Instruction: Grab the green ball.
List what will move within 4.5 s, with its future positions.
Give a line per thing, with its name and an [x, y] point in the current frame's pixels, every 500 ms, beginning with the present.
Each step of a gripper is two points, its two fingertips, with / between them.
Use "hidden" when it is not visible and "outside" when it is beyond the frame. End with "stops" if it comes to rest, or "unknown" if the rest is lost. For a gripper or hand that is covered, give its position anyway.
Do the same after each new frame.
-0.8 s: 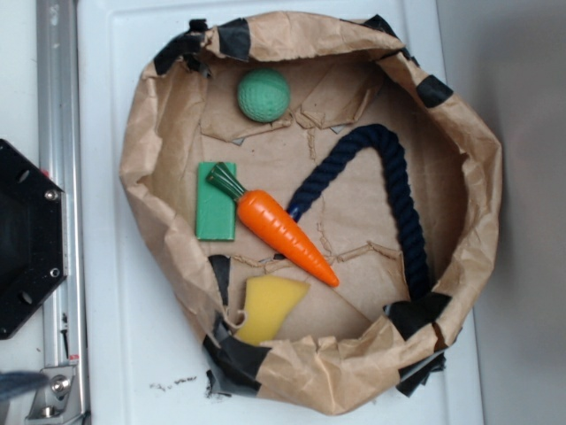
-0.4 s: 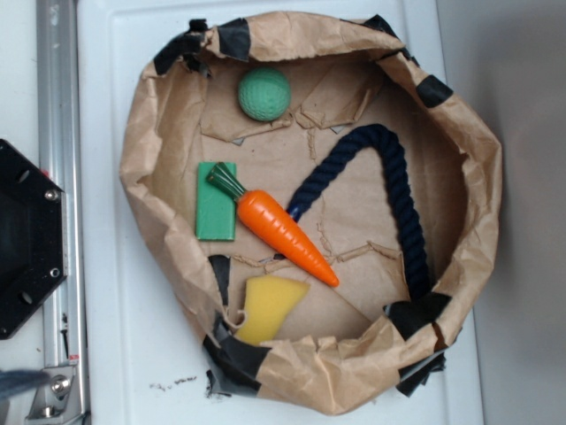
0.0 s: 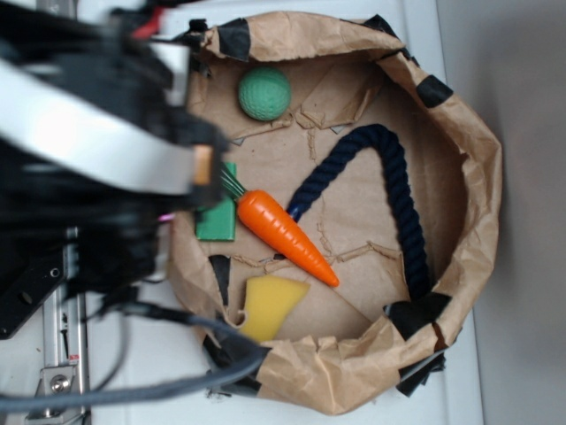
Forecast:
green dimpled ball: [264, 94] [264, 94] [264, 94] hidden hidden hidden hidden hidden hidden [334, 117]
black robot gripper: [146, 93]/[137, 243] [198, 97]/[174, 236] [296, 80]/[265, 164] [329, 91]/[258, 123] [293, 102]/[219, 139] [285, 103]/[213, 139] [296, 84]/[230, 106] [296, 84]/[234, 105] [295, 80]/[240, 101] [342, 94]/[294, 128]

